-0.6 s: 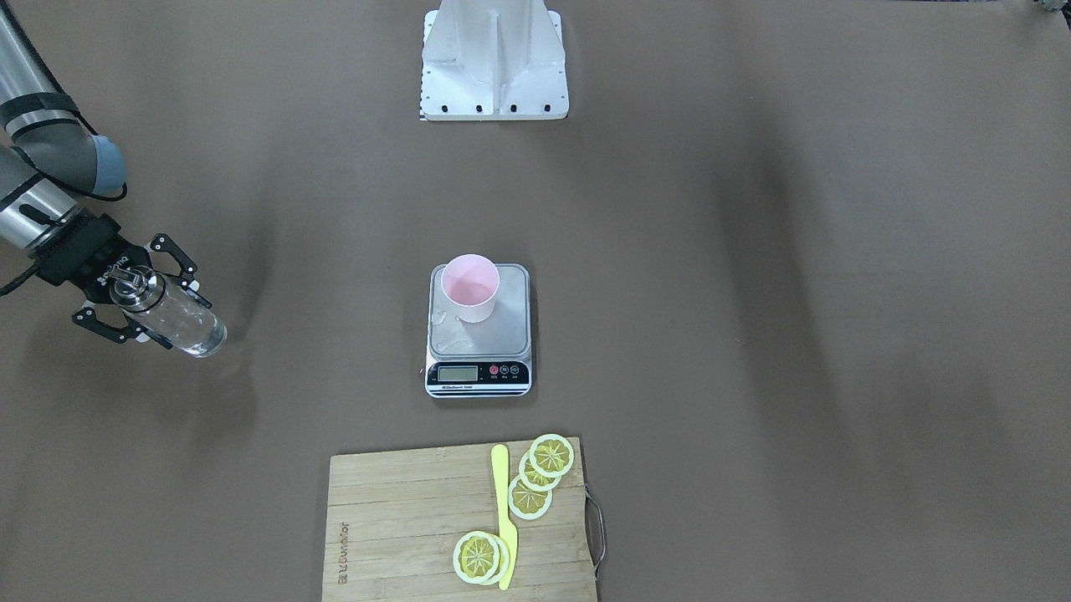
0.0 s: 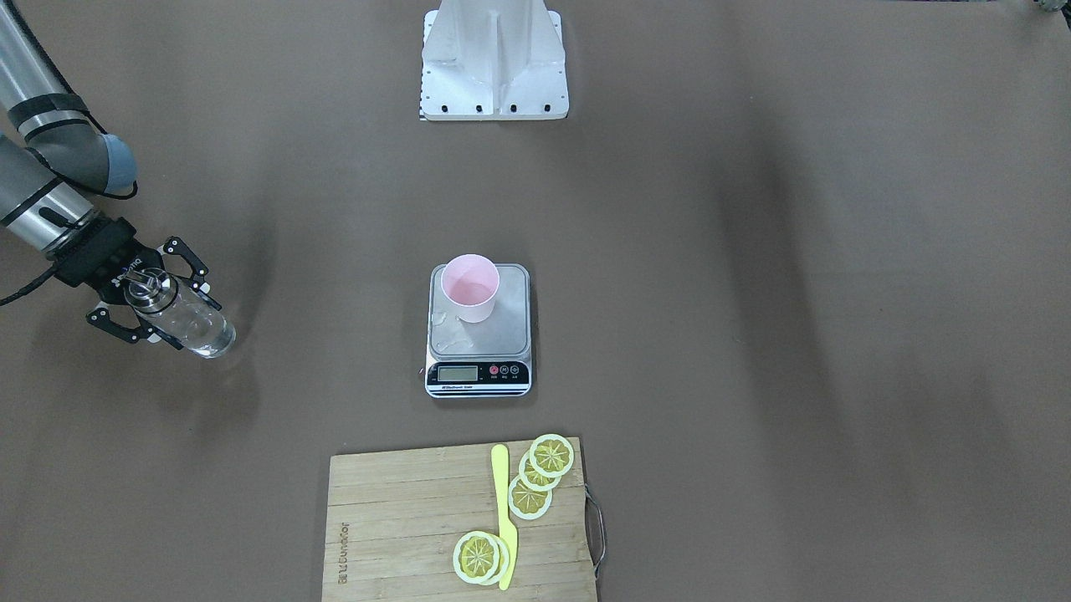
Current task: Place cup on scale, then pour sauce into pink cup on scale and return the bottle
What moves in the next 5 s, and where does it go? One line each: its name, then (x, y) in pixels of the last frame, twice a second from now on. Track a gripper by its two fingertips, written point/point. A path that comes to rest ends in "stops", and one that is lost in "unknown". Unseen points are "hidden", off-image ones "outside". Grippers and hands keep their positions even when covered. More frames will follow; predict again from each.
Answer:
robot's right gripper: (217, 313)/(182, 346) (220, 316)/(185, 348) (218, 316)/(184, 347) (221, 312)/(187, 345) (225, 301)/(175, 347) (207, 289)/(157, 334) (154, 268)/(98, 309) (42, 301)/outside outside outside outside

